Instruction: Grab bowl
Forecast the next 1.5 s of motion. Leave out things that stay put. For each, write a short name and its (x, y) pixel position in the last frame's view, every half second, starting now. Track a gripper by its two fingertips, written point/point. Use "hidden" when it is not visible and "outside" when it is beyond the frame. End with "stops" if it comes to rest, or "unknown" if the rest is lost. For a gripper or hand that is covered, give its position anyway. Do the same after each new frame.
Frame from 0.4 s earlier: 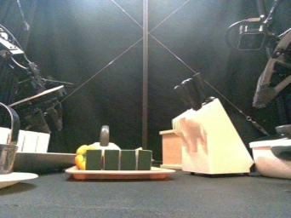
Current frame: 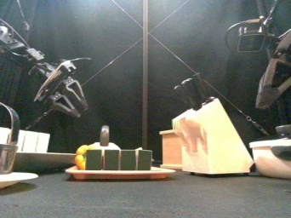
left gripper: (87, 109)/(79, 116) (88, 73)/(88, 87) (65, 48)/(73, 68) (61, 49)/(70, 69)
right gripper: (257, 107)/(262, 109) (289, 85)/(289, 86) outside outside

